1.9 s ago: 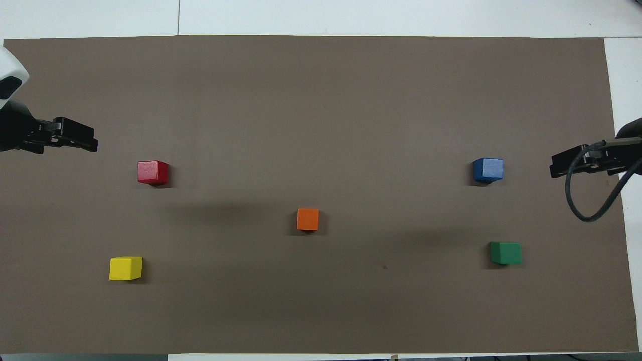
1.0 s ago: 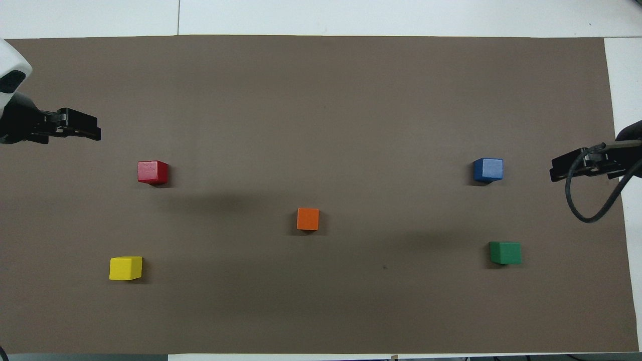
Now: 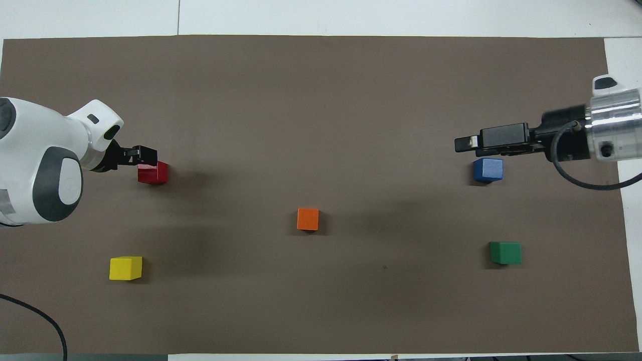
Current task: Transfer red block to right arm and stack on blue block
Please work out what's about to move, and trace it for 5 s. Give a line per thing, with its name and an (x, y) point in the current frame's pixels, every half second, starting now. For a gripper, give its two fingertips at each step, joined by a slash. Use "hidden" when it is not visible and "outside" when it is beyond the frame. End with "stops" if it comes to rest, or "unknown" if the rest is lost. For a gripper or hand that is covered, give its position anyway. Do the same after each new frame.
red block: (152, 172) (152, 172) (150, 174) (150, 177) (189, 191) (244, 181) (276, 171) (294, 171) (294, 171) (291, 168) (303, 159)
robot's left gripper: (152, 159)/(115, 162) (167, 164)/(133, 167) (160, 166)/(140, 169) (161, 162)/(140, 176) (204, 179)/(189, 209) (244, 159)/(241, 192) (285, 157)/(290, 188) (296, 158)/(304, 188) (291, 156)/(300, 186) (287, 153)/(297, 186) (180, 128)/(193, 185)
robot's right gripper: (474, 151)/(455, 146) (398, 152)/(397, 139) (346, 164)/(367, 146) (308, 177)/(339, 161) (299, 175)/(331, 159) (291, 175)/(321, 159) (284, 176)/(313, 160) (283, 173)/(311, 157) (278, 169)/(294, 158) (276, 167)/(292, 156) (287, 155)/(300, 144)

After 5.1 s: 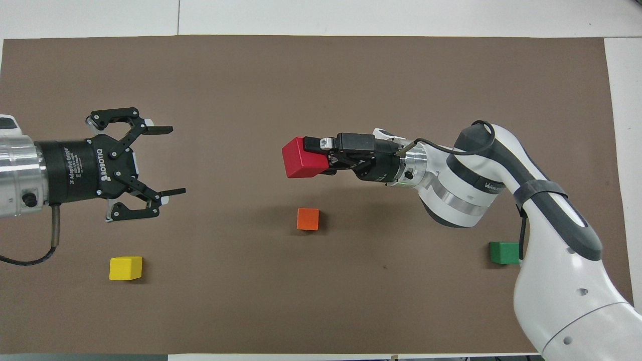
red block: (305, 157) (377, 156) (447, 175) (507, 177) (514, 162) (503, 162) (504, 168) (499, 168) stops
robot's left gripper: (167, 128)/(179, 185) (126, 139)/(112, 187) (98, 136)/(52, 162) (112, 154)/(59, 167) (122, 167)/(69, 175) (114, 155)/(62, 162) (113, 150)/(61, 157) stops
robot's right gripper: (291, 155)/(304, 144) (364, 155)/(368, 142) (445, 171)/(431, 165) (523, 172)/(497, 172) (522, 149)/(494, 150) (518, 156)/(493, 156) (517, 163)/(494, 162) (507, 162)/(485, 162) (506, 162)/(485, 162) (507, 162)/(484, 162) (520, 163)/(482, 162)

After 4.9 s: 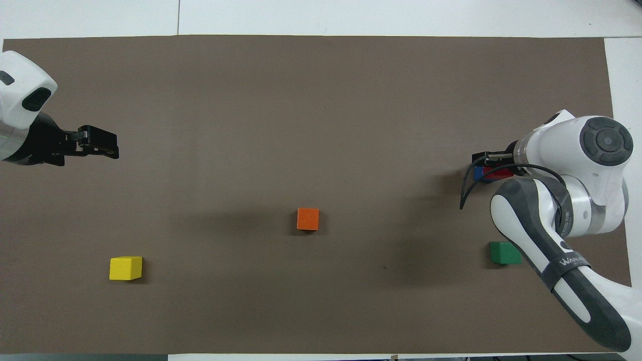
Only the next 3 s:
robot's right gripper: (516, 163)/(479, 162) (551, 150)/(507, 147) (603, 171)/(548, 166) (609, 164)/(555, 159) (622, 163)/(567, 159) stops

